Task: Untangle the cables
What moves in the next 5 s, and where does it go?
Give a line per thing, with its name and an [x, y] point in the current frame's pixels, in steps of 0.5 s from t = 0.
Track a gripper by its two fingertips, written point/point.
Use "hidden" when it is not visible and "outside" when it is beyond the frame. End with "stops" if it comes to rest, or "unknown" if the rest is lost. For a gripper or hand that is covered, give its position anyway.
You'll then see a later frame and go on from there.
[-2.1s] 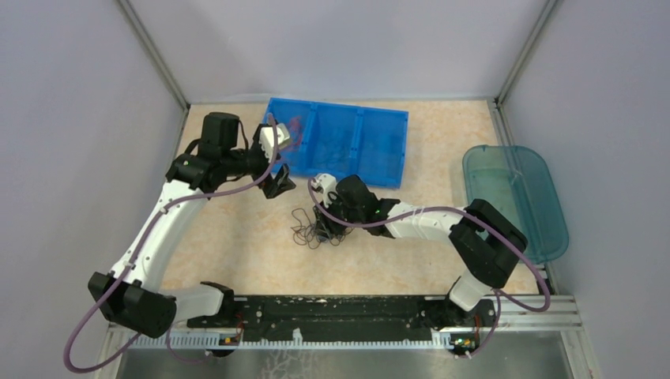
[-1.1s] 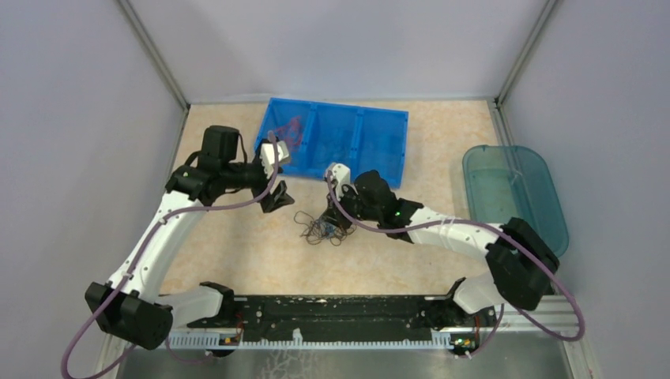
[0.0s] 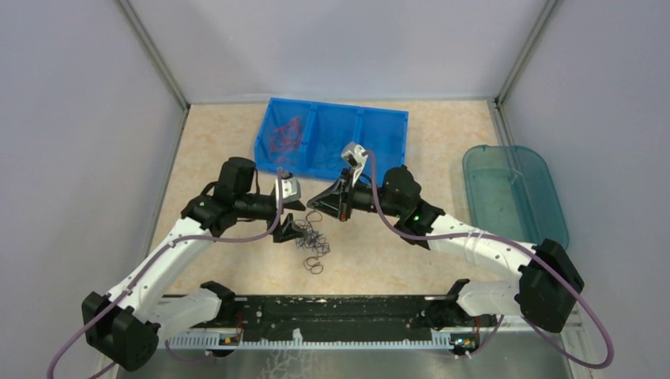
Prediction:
black cable: [310, 230] [313, 230] [312, 242] [312, 242] [312, 242] [312, 241] [309, 239] [306, 237] [306, 236] [306, 229] [305, 209]
robot's left gripper: [306, 210]/[308, 234] [311, 216]/[311, 216] [307, 199]/[307, 199] [304, 194]/[304, 195] [295, 198]/[304, 217] [293, 202]/[302, 223] [293, 202]/[302, 223] [293, 202]/[302, 223] [294, 202]/[302, 223] [293, 201]/[301, 224] [290, 190]/[302, 212]
robot's right gripper: [307, 202]/[308, 202] [305, 201]/[308, 196] [329, 198]/[343, 186] [337, 218]/[347, 208] [322, 227]/[332, 223] [317, 222]/[326, 221] [312, 219]/[320, 218] [312, 217]/[321, 214] [318, 224]/[327, 221] [315, 225]/[315, 225] [306, 182]/[306, 182]

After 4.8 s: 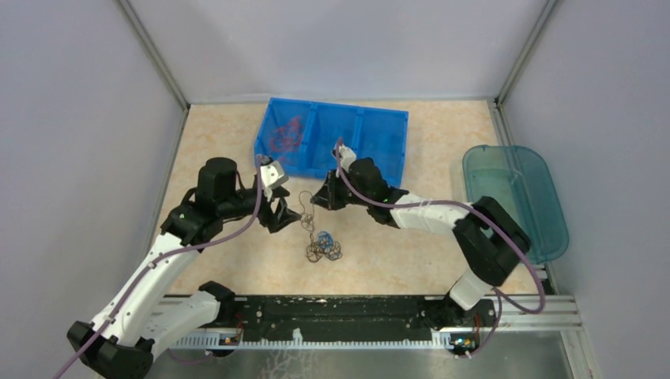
brown cable: [321, 249] [315, 230] stops
black cable: [308, 215] [300, 197] [296, 204] [297, 200] [296, 191] [302, 188] [292, 181] [294, 190] [316, 185] hidden hidden
robot's left gripper: [290, 195]/[301, 216] [292, 189]/[304, 211] [305, 198]/[308, 207] [307, 199]/[307, 199] [310, 194]/[310, 194] [309, 186]/[309, 186] [306, 177]/[306, 177] [307, 177]/[307, 177] [307, 177]/[308, 178] [294, 173]/[308, 199] [285, 176]/[301, 203]
robot's right gripper: [311, 201]/[311, 201] [305, 171]/[305, 171] [295, 184]/[296, 184] [308, 207]/[314, 192] [296, 212]/[301, 200] [300, 185]/[306, 180] [334, 190]/[335, 190] [308, 200]/[326, 177] [285, 189]/[285, 188] [363, 130]/[363, 130] [375, 143]/[376, 142]

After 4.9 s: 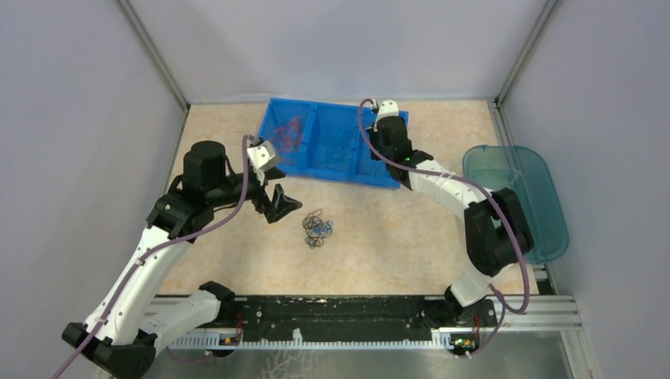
brown cable: [315, 229] [315, 229] [315, 229] [315, 229] [315, 229] [315, 229] [302, 215] [292, 229] [285, 231] [283, 228] [288, 222]
blue cable: [322, 228] [322, 228] [322, 228] [322, 228] [322, 228] [322, 228] [312, 220] [303, 240] [293, 240] [292, 237] [299, 234]
robot's left gripper: [286, 176]/[301, 203] [283, 177]/[300, 203] [266, 169]/[284, 189] [269, 182]/[282, 204] [270, 184]/[282, 206] [270, 185]/[282, 208] [272, 193]/[284, 215] [278, 190]/[285, 212] [283, 202]/[286, 215] [288, 213]/[288, 213] [291, 198]/[291, 198]
robot's right gripper: [375, 142]/[375, 142] [372, 133]/[385, 131] [323, 199]/[335, 190] [321, 216]/[328, 205] [315, 209]/[319, 201] [315, 215]/[316, 209] [307, 199]/[307, 199] [290, 203]/[290, 203] [287, 205]/[287, 204] [283, 203]/[283, 203] [292, 212]/[301, 185]

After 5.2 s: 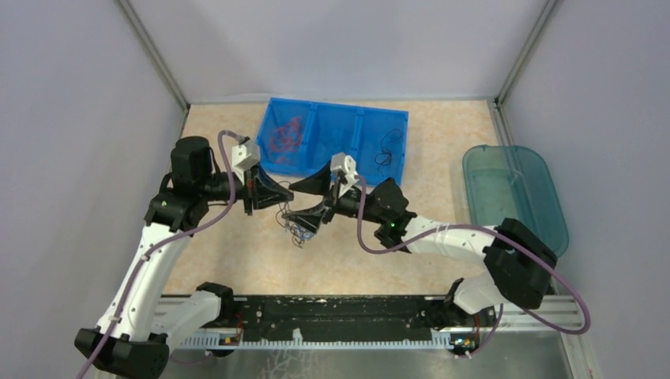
brown cable: [291, 218] [294, 210] [291, 210] [287, 197] [273, 177] [258, 186] [270, 185] [280, 180] [269, 160] [260, 148] [237, 133]
blue cable: [304, 232] [303, 224] [304, 243] [301, 230] [284, 224] [271, 241] [286, 234] [298, 223] [290, 204] stops
robot's left gripper: [294, 197]/[294, 197] [295, 188]/[295, 188] [290, 166]/[290, 166] [283, 147]/[283, 147] [268, 108]/[268, 108] [247, 84]/[247, 84] [269, 113]/[269, 113] [269, 116]/[269, 116] [263, 102]/[263, 102] [242, 66]/[242, 66] [182, 3]/[182, 3]
robot's right gripper: [282, 213]/[288, 187] [273, 204]/[274, 199] [286, 217]/[287, 214] [289, 221]/[291, 217] [293, 224]/[296, 219] [301, 229]/[310, 214] [293, 206]/[304, 177] [279, 190]/[284, 179] [274, 203]/[278, 194] [285, 224]/[289, 217] [295, 228]/[298, 223]

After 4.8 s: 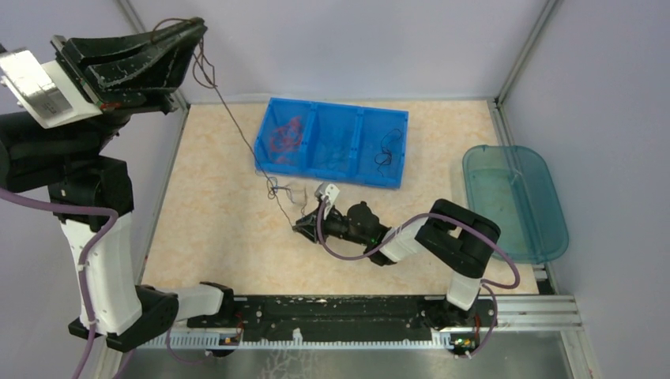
brown cable: [247, 137] [224, 130] [223, 133] [198, 108] [182, 109] [153, 137] [212, 167] [274, 172] [240, 210] [285, 202] [252, 210]
blue cable: [288, 203] [286, 201] [287, 200] [307, 184] [344, 184] [368, 217] [371, 169] [361, 120] [339, 124] [334, 146] [333, 153]
robot's left gripper: [199, 19]/[199, 19] outside outside outside outside outside [169, 38]/[169, 38] [225, 93]/[225, 93] [244, 124]/[244, 124] stops
robot's right gripper: [293, 227]/[295, 223] [303, 229]/[306, 225] [305, 212]/[305, 211] [336, 212]/[336, 212] [382, 205]/[382, 205] [400, 212]/[400, 212] [373, 137]/[373, 137] [352, 103]/[353, 103] [331, 105]/[331, 105] [324, 120]/[329, 118] [321, 127]/[335, 122]

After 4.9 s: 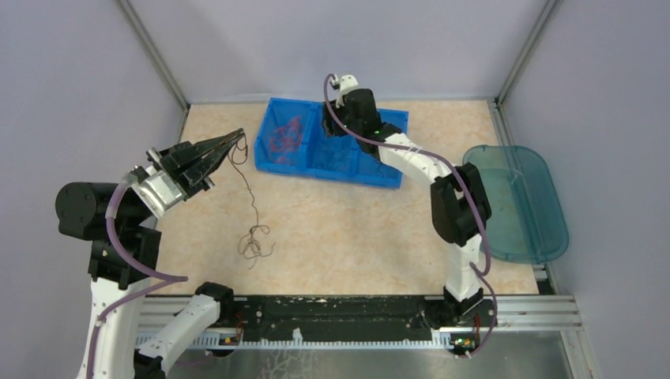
brown cable: [250, 209] [267, 213] [269, 191] [250, 207] [251, 199] [252, 191] [251, 191] [250, 195] [249, 201] [246, 194] [245, 191]
robot's left gripper: [244, 130]/[244, 130] [239, 126]/[239, 126] [236, 120]/[236, 120] [232, 116]/[232, 116] [226, 115]/[226, 115] [226, 114]/[226, 114] [223, 113]/[223, 113] [221, 112]/[221, 112] [216, 111]/[216, 111] [218, 108]/[218, 108] [217, 102]/[217, 102]
robot's right gripper: [321, 124]/[336, 119] [294, 177]/[297, 155] [302, 225]/[307, 207] [273, 244]/[277, 227] [259, 239]/[263, 221] [257, 227]/[262, 213] [257, 232]/[263, 216] [266, 233]/[271, 213] [267, 233]/[273, 214] [254, 222]/[262, 203] [249, 217]/[258, 199]

